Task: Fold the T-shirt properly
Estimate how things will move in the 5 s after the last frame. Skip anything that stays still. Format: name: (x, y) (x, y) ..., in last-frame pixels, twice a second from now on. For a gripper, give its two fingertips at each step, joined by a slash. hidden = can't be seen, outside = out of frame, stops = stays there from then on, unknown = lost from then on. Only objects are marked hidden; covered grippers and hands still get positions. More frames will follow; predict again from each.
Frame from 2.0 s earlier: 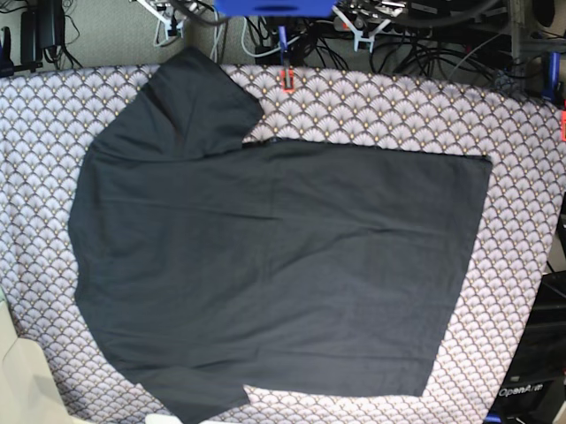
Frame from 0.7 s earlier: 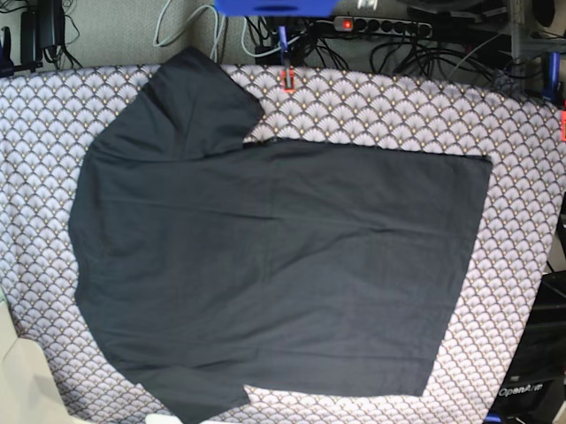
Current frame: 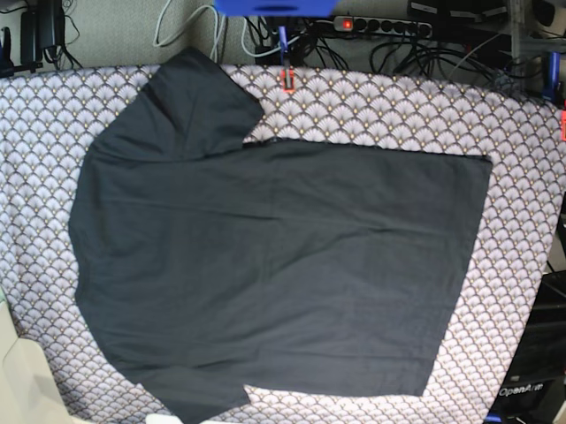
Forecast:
robot's left gripper: outside (420, 31)/(420, 31) (474, 127)/(474, 127) (487, 146)/(465, 149) (495, 160)/(472, 162) stops
robot's right gripper: outside (105, 4)/(104, 5) (127, 109)/(124, 109) (156, 104)/(139, 106) (164, 91)/(149, 92) (168, 90)/(150, 89) (172, 91)/(155, 90) (175, 89)/(161, 88) (154, 90)/(138, 88) (167, 93)/(152, 91) (172, 93)/(171, 92)

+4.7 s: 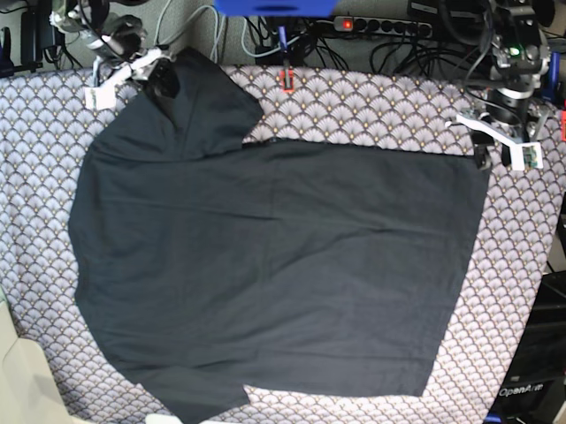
dark grey T-shirt: (263, 253) (263, 253) (263, 253) (263, 253) (263, 253) (263, 253) (262, 253) (262, 257) (263, 266) (262, 291) (261, 302)
robot's left gripper: (499, 163)/(476, 165) (495, 164)/(474, 167) (509, 156)/(491, 163) (504, 163)/(487, 171) (492, 174)/(474, 181) (488, 172)/(471, 180) (481, 174)/(479, 175) (480, 180)/(478, 180) (480, 210)/(479, 211) (470, 252)/(469, 253) (472, 286)/(471, 287)
robot's right gripper: (177, 91)/(165, 90) (172, 93)/(171, 92) (169, 94)/(168, 94) (169, 94)/(168, 94) (169, 94)/(168, 94) (168, 95)/(167, 95) (165, 95)/(164, 95) (151, 120)/(150, 121) (124, 189)/(123, 189) (108, 256)/(107, 256) (128, 285)/(127, 285)

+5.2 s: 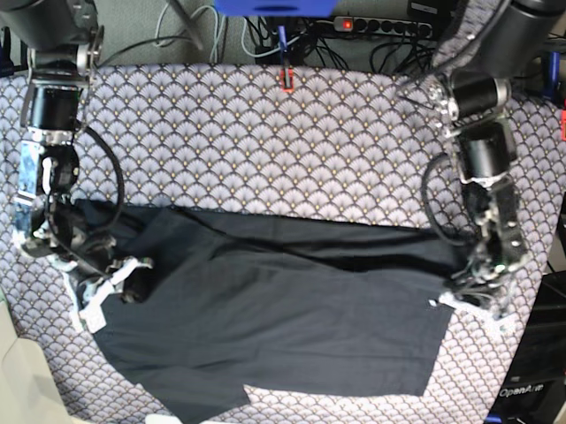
robot's left gripper: (463, 305)/(462, 305) (467, 308)/(466, 309) (467, 319)/(466, 320) (467, 316)/(465, 317) (468, 322)/(467, 323) (480, 320)/(463, 326) (472, 284)/(455, 290) (473, 258)/(451, 264) (481, 238)/(461, 248) (484, 243)/(464, 253) (474, 244)/(454, 255)
robot's right gripper: (143, 296)/(142, 296) (122, 301)/(120, 301) (140, 307)/(139, 307) (136, 312)/(135, 312) (132, 323)/(131, 323) (133, 324)/(129, 324) (129, 311)/(113, 312) (122, 269)/(106, 270) (126, 260)/(103, 262) (110, 254)/(84, 253) (110, 240)/(83, 242)

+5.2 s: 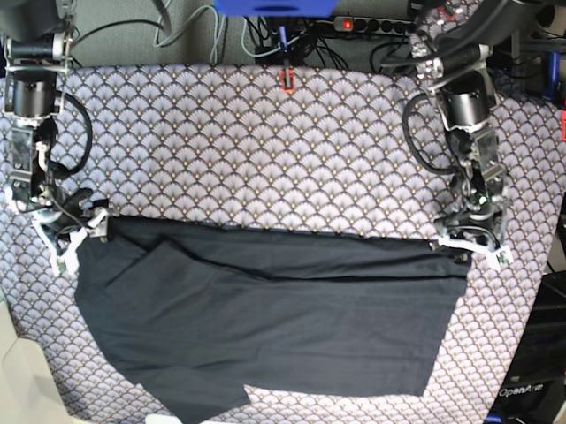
dark grey T-shirt: (262, 308) (262, 308) (262, 308) (262, 308) (262, 308) (262, 308) (262, 308) (262, 302) (265, 284) (264, 254) (262, 231)
robot's left gripper: (472, 247)/(453, 257) (464, 251)/(461, 252) (463, 251)/(462, 252) (463, 251)/(461, 252) (463, 250)/(462, 251) (463, 250)/(462, 251) (464, 250)/(462, 251) (472, 244)/(471, 245) (481, 226)/(479, 226) (482, 191)/(481, 192) (479, 156)/(477, 156)
robot's right gripper: (112, 238)/(85, 241) (113, 233)/(85, 236) (93, 233)/(66, 235) (95, 228)/(68, 231) (95, 227)/(68, 227) (95, 224)/(70, 224) (83, 224)/(81, 224) (85, 214)/(82, 214) (88, 189)/(86, 189) (75, 155)/(73, 155) (78, 123)/(75, 124)

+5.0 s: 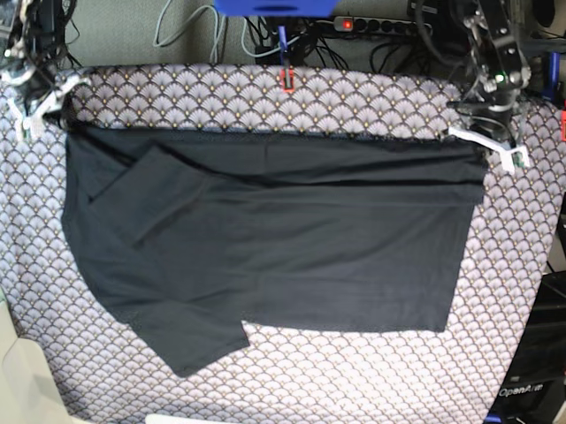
dark grey T-shirt: (262, 231) (258, 215) (256, 205) stops
robot's left gripper: (479, 156)/(477, 156) (490, 151)/(488, 151) (492, 143)/(490, 144) (491, 139)/(490, 139) (494, 137)/(488, 139) (496, 136)/(472, 141) (517, 148)/(493, 154) (540, 226)/(515, 233) (484, 277)/(459, 282) (480, 279)/(457, 285) (494, 257)/(470, 261)
robot's right gripper: (78, 123)/(75, 124) (61, 109)/(59, 110) (58, 104)/(56, 104) (63, 106)/(60, 107) (72, 106)/(55, 108) (48, 95)/(22, 95) (20, 111)/outside (6, 205)/outside (83, 284)/(55, 288) (107, 283)/(80, 284) (110, 266)/(85, 265)

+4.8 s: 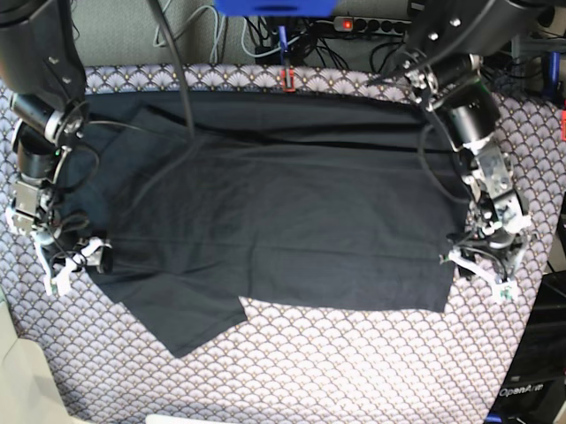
dark grey T-shirt: (255, 202) (255, 202) (255, 202) (255, 202) (255, 202) (255, 202) (255, 202) (254, 201) (253, 197) (255, 179) (258, 159)
robot's left gripper: (491, 271)/(466, 276) (494, 252)/(470, 256) (498, 286)/(474, 292) (470, 300)/(447, 308) (460, 286)/(438, 294) (456, 286)/(434, 293) (434, 284)/(428, 285) (433, 284)/(431, 284) (438, 282)/(437, 283) (458, 243)/(456, 243) (474, 208)/(473, 208)
robot's right gripper: (110, 270)/(85, 269) (106, 265)/(89, 265) (99, 265)/(97, 265) (100, 265)/(98, 265) (100, 264)/(98, 264) (100, 264)/(98, 264) (100, 264)/(98, 264) (95, 264)/(93, 264) (82, 257)/(79, 257) (68, 223)/(66, 223) (33, 190)/(31, 190)

